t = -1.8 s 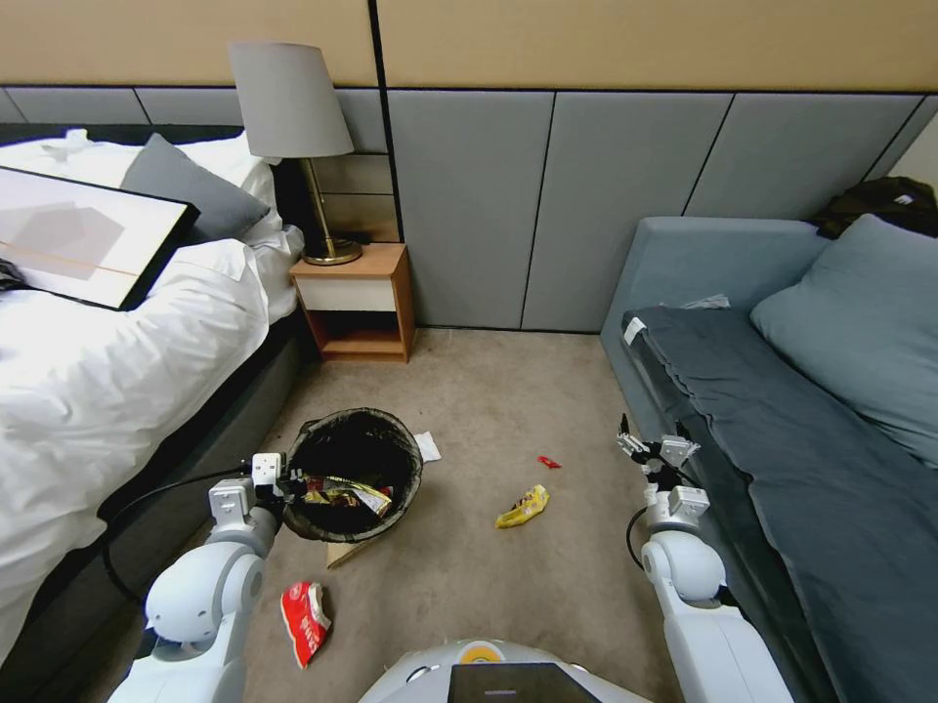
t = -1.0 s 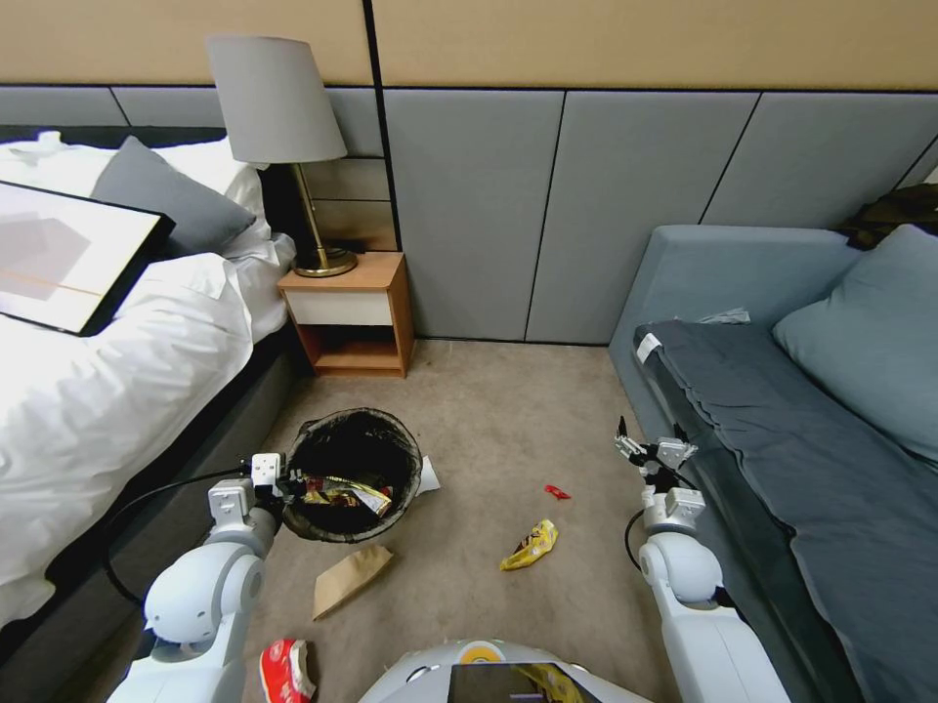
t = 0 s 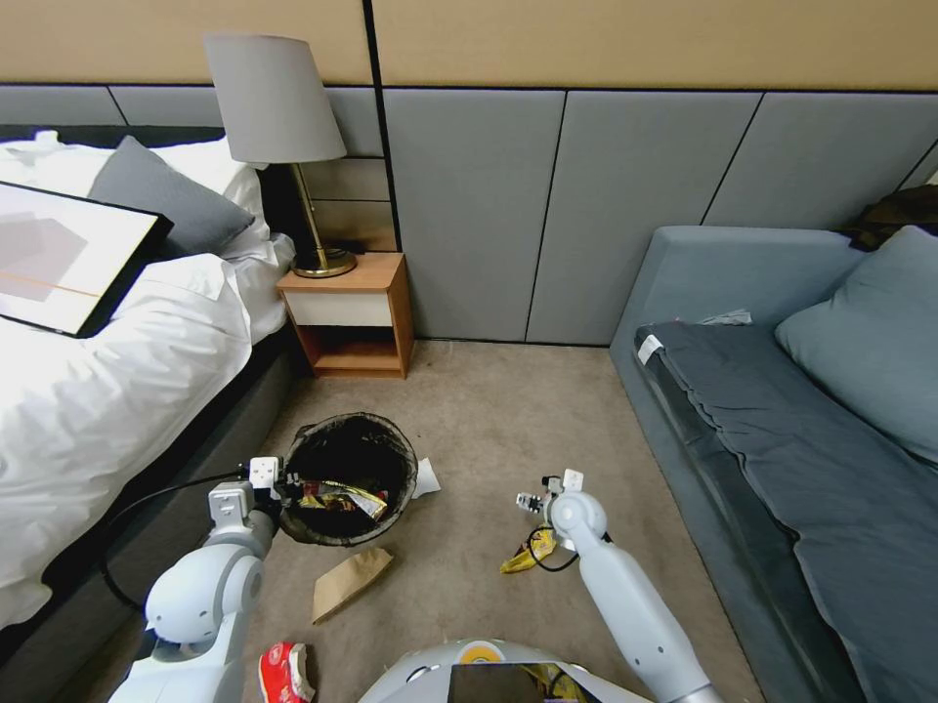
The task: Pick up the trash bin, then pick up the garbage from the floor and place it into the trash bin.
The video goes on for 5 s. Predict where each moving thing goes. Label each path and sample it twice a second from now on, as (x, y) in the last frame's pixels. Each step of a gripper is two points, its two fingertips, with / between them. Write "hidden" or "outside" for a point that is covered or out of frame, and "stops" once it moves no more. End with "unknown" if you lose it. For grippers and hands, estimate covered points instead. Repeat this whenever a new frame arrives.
yellow snack wrapper: (532, 548) (532, 548) (532, 548) (531, 548) (531, 558) (533, 559) (542, 529) (529, 404) (498, 342) (441, 374) (385, 405)
robot's right gripper: (554, 514)/(518, 502) (552, 534)/(518, 519) (566, 558)/(530, 543) (559, 561)/(528, 549) (552, 561)/(528, 553) (540, 555)/(536, 554) (545, 521)/(545, 521) (560, 399)/(560, 398) (476, 287)/(476, 287) (383, 342)/(383, 342) (370, 394)/(370, 394)

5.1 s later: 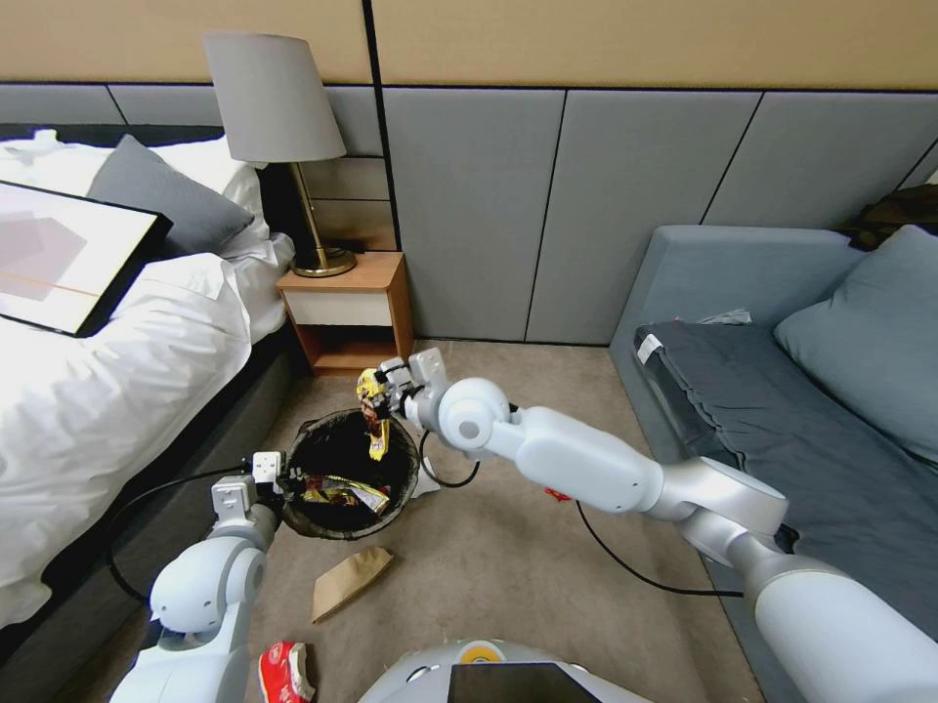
yellow snack wrapper: (374, 412) (374, 438) (375, 464) (376, 484) (378, 482) (380, 481) (382, 482) stops
robot's right gripper: (369, 400)/(369, 401) (368, 423)/(367, 423) (373, 420)/(353, 429) (393, 408)/(351, 425) (407, 369)/(360, 383) (510, 351)/(466, 363) (659, 360)/(601, 364) (726, 435)/(663, 425) (709, 426)/(651, 417) stops

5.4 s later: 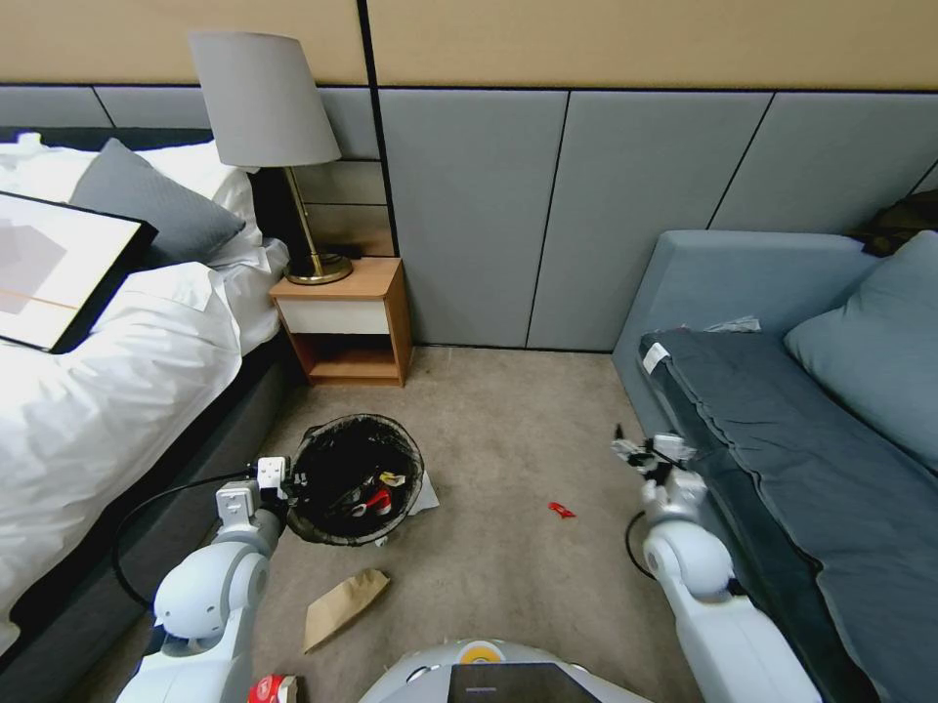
robot's right gripper: (659, 432)/(610, 427) (593, 422)/(556, 426) (555, 440)/(522, 446) (553, 470)/(521, 479) (547, 495)/(514, 504) (570, 498)/(538, 506) (569, 505)/(536, 514) (567, 515)/(539, 522) (569, 513)/(541, 520) (576, 510)/(547, 517) (589, 514)/(566, 519)

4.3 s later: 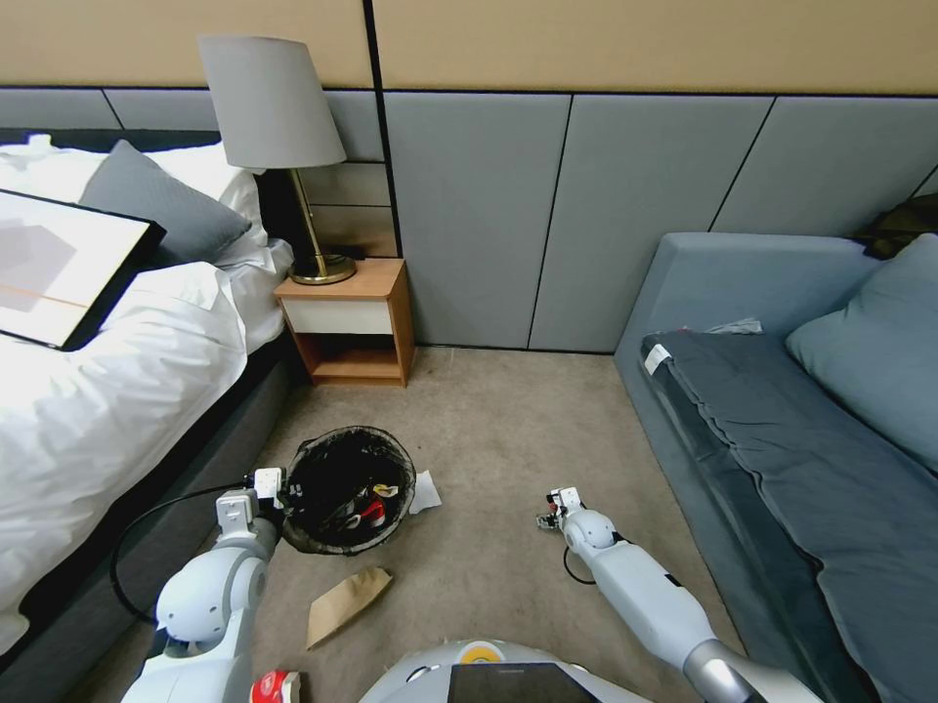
small red wrapper: (561, 510) (563, 510) (565, 510) (571, 510) (579, 485) (542, 427) (476, 357) (431, 390) (386, 423) (365, 456) (380, 488)
robot's right gripper: (571, 512)/(543, 519) (590, 512)/(563, 519) (580, 518)/(567, 522) (574, 521)/(574, 521) (581, 501)/(580, 501) (569, 418)/(568, 418) (470, 369)/(470, 370) (394, 406)/(394, 406) (373, 444)/(373, 444) (359, 462)/(359, 462) (367, 449)/(352, 459)

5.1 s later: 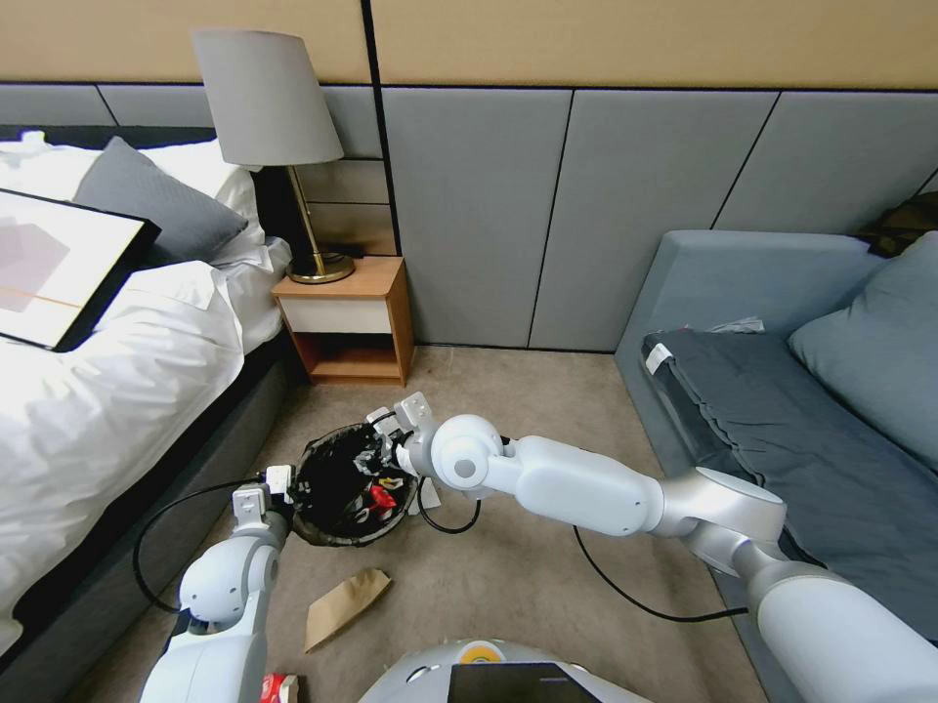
white paper tissue: (419, 492) (419, 492) (419, 492) (419, 492) (420, 492) (423, 492) (437, 490) (453, 488) (472, 488) (496, 489) (514, 491)
robot's right gripper: (370, 447)/(351, 459) (388, 431)/(345, 453) (473, 339)/(430, 347) (673, 352)/(620, 354) (665, 422)/(615, 418) (656, 424)/(607, 421) (650, 428)/(601, 426) (649, 432)/(601, 429) stops

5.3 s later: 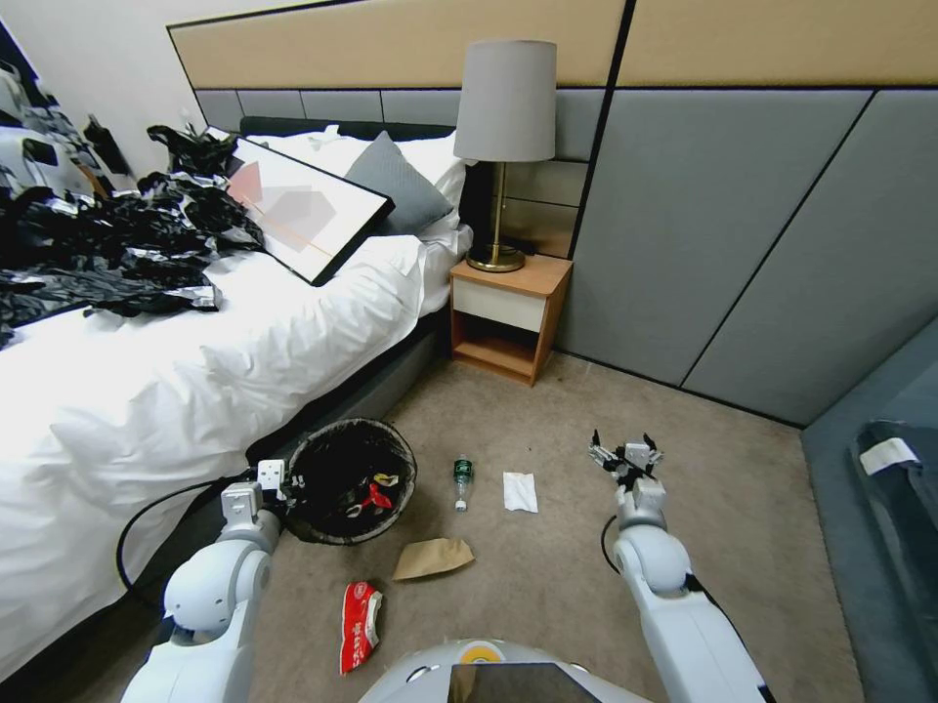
robot's right gripper: (644, 435)/(596, 431) (589, 421)/(550, 421) (536, 439)/(502, 441) (528, 470)/(494, 473) (539, 486)/(506, 489) (537, 493)/(505, 497) (541, 498)/(509, 502) (535, 497)/(510, 500) (527, 498)/(520, 499) (525, 498)/(524, 498) (528, 467)/(528, 467)

